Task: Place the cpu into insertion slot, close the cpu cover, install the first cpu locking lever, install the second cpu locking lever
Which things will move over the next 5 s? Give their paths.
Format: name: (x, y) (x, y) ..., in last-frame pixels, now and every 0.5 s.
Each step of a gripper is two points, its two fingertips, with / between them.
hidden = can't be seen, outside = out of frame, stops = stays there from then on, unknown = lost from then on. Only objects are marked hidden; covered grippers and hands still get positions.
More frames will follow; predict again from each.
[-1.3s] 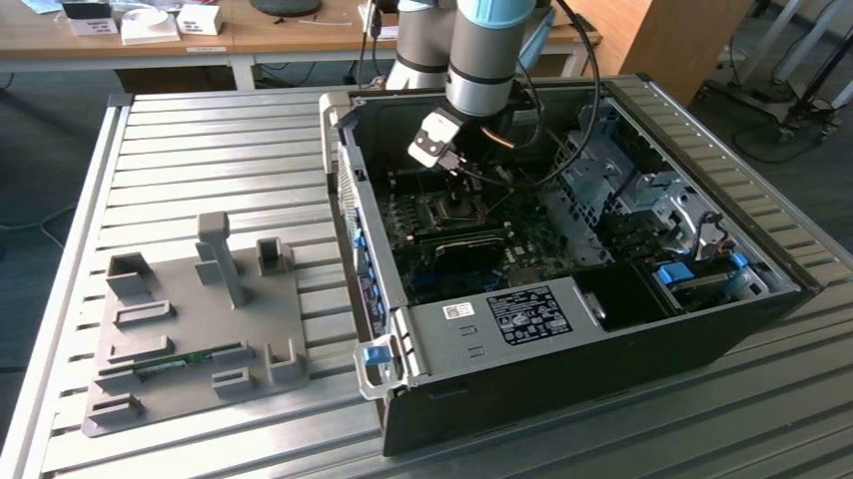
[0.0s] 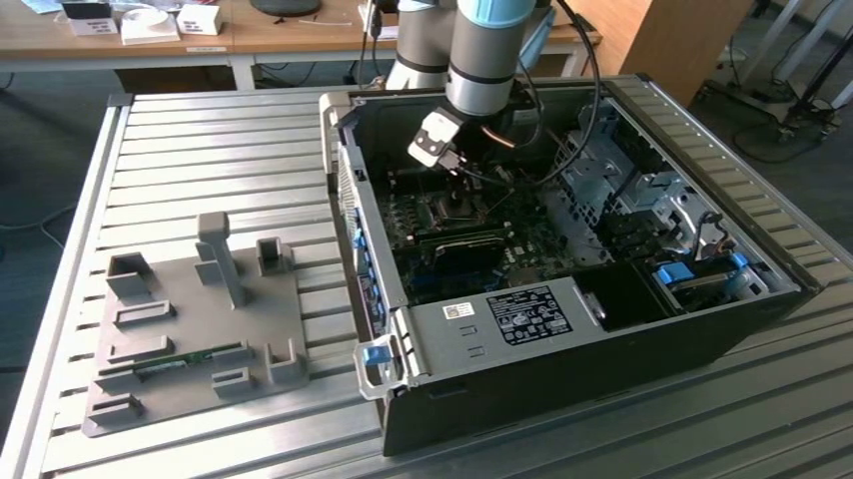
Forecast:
gripper: (458, 202)/(458, 202) (459, 198)/(459, 198) (459, 198)/(459, 197) (459, 197)/(459, 197) (459, 197)/(459, 196) (459, 197)/(459, 196) (459, 195)/(459, 195) (460, 192)/(460, 192) (460, 190)/(460, 190) (461, 186)/(461, 186) (462, 183)/(462, 183)

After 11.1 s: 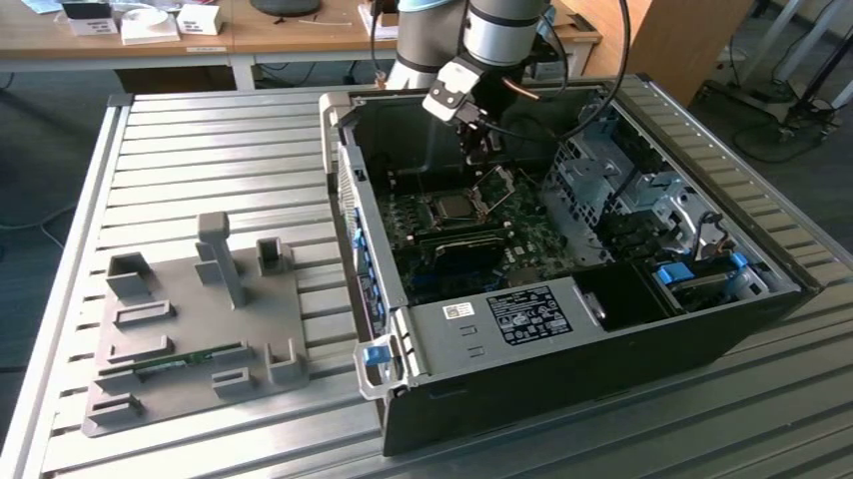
gripper: (471, 172)/(471, 172) (471, 171)/(471, 170) (478, 170)/(477, 170) (486, 169)/(486, 168) (494, 168)/(494, 167) (504, 166)/(504, 166) (512, 165)/(511, 165) (520, 164)/(519, 164) stops

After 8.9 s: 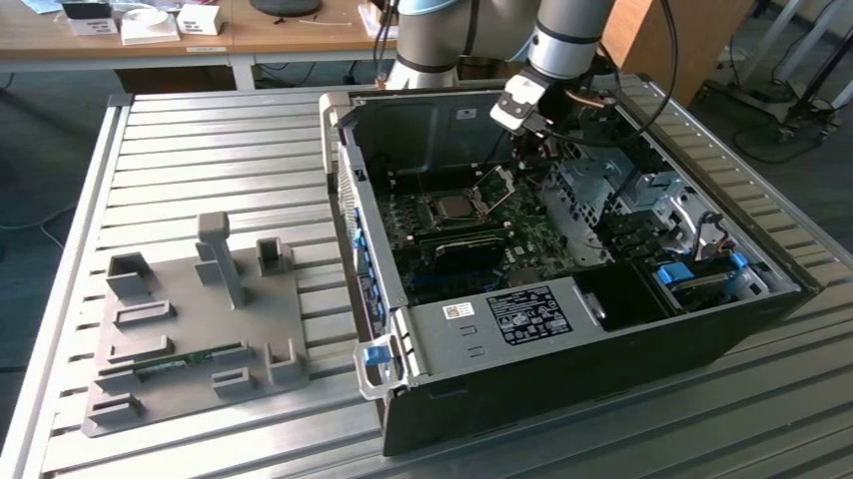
metal cpu cover: (494, 189) (492, 189) (489, 188) (486, 188) (484, 188) (484, 188) (482, 188) (479, 189) (467, 198) (454, 208) (454, 208)
gripper: (520, 174)/(520, 174) (515, 175)/(515, 175) (505, 178)/(505, 177) (498, 180)/(498, 179) (498, 180)/(498, 179) (498, 180)/(498, 179) (497, 180)/(497, 179) (492, 180)/(492, 180) (486, 181)/(486, 181) stops

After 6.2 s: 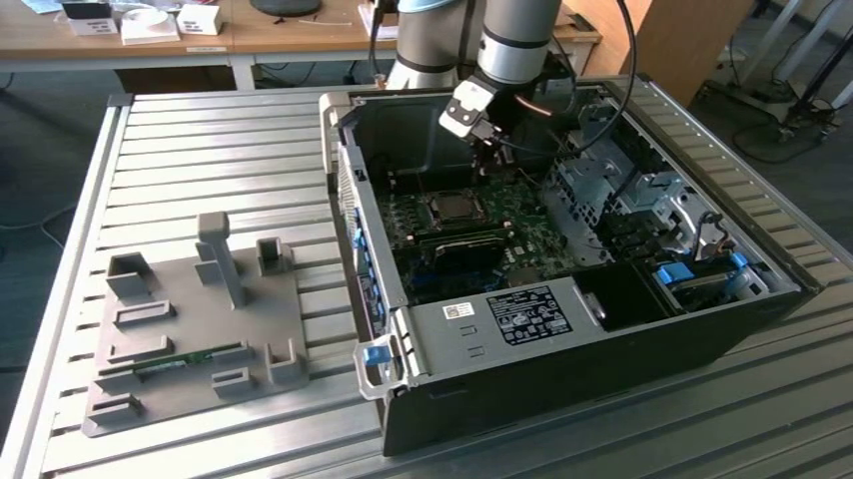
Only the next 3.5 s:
gripper: (483, 181)/(483, 181) (480, 182)/(480, 182) (477, 183)/(477, 183) (469, 186)/(469, 186) (463, 189)/(463, 188) stops

